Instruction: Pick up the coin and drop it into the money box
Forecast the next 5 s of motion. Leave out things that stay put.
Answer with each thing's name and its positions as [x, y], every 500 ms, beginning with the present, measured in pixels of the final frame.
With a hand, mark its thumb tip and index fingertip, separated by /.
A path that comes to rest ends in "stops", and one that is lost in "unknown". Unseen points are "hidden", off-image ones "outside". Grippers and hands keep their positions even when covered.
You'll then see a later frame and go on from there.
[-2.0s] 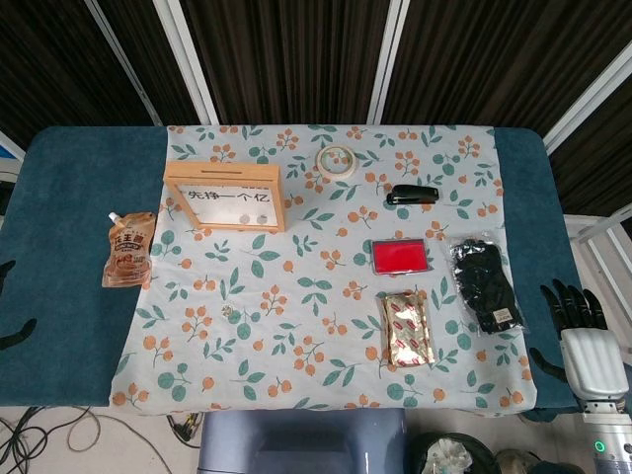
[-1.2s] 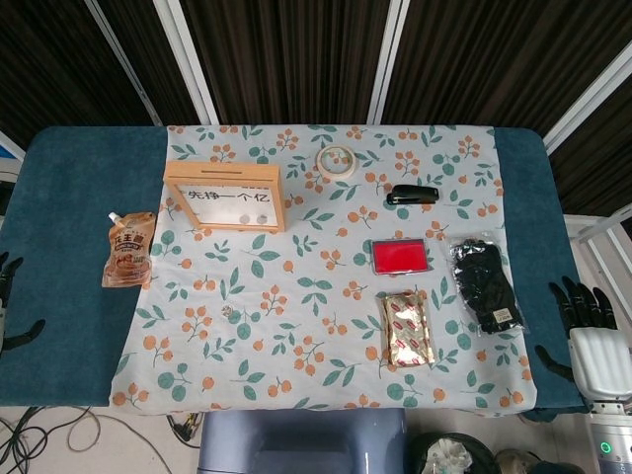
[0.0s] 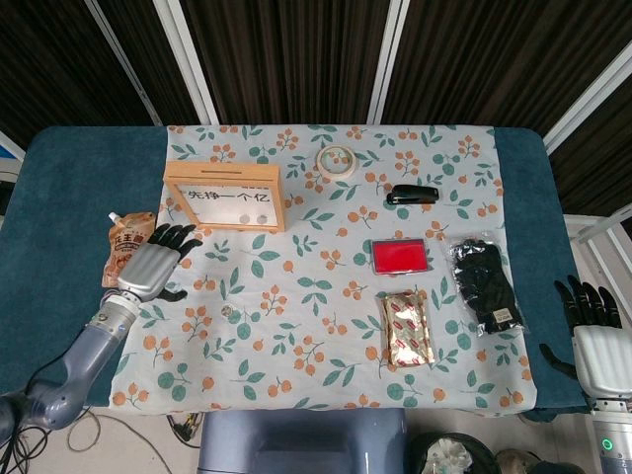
left robot hand: [186, 293]/[201, 243] [213, 307]/[230, 267] [224, 311]/[241, 272] [225, 314]/[241, 275] [224, 314]/[240, 276] [225, 314]/[241, 278] [227, 314]/[243, 280] [227, 315]/[241, 286] [228, 315]/[238, 295] [228, 316]/[231, 303] [226, 316]/[226, 311]
right robot hand: [541, 345]/[555, 281] [545, 343]/[562, 279] [549, 341]/[568, 277] [550, 340]/[569, 276] [549, 340]/[568, 276] [550, 339]/[569, 276] [550, 339]/[570, 275] stops

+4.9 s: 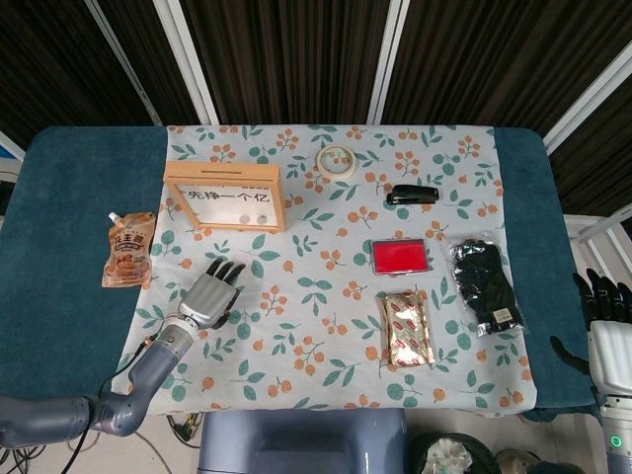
silver coin: [227, 311] [224, 314] [224, 312] [204, 297] [184, 267] [170, 215] [179, 192] [195, 175] [207, 167] [214, 166] [218, 167]
left robot hand: [227, 316]/[227, 310] [223, 317]/[222, 313] [222, 315]/[221, 311] [203, 298]/[202, 295] [183, 269]/[181, 264] [170, 217]/[167, 211] [179, 194]/[176, 189] [195, 177]/[193, 172] [207, 169]/[204, 164] [214, 168]/[211, 164] [218, 169]/[215, 164]
right robot hand: [552, 337]/[574, 274] [552, 337]/[574, 275] [552, 338]/[574, 275] [549, 338]/[570, 276] [550, 338]/[570, 276] [554, 337]/[574, 276] [558, 336]/[579, 276] [567, 335]/[589, 275] [569, 334]/[593, 274] stops

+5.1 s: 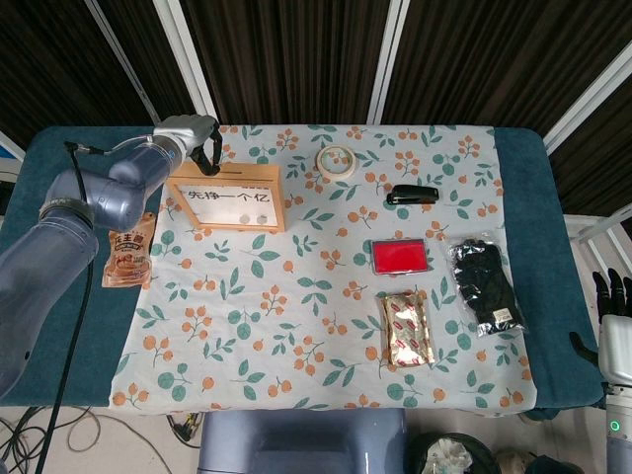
silver coin: [218, 167] [221, 171] [224, 172] [225, 173] [225, 171] [225, 166] [227, 163] [229, 164] [229, 165] stops
left robot hand: [218, 169]/[215, 164] [222, 173]/[219, 168] [225, 174]/[222, 169] [226, 175]/[223, 170] [226, 173]/[225, 167] [228, 171]/[229, 164] [229, 168]/[231, 161] stops
right robot hand: [572, 333]/[594, 273] [573, 332]/[595, 272] [573, 332]/[596, 272] [574, 331]/[597, 272] [574, 331]/[597, 271] [575, 331]/[599, 271] [577, 330]/[601, 271] [580, 330]/[607, 271] [582, 330]/[611, 271] stops

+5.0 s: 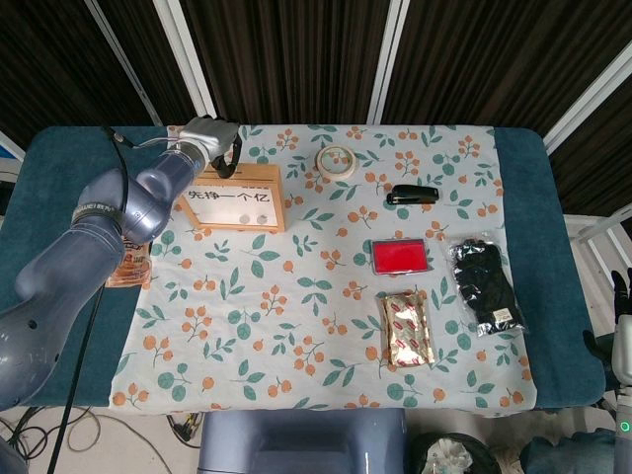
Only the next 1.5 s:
silver coin: [232, 168] [255, 219] stops
left robot hand: [233, 169]/[234, 165] [232, 184]/[239, 158] [227, 167]/[237, 137] [172, 189]/[182, 150]

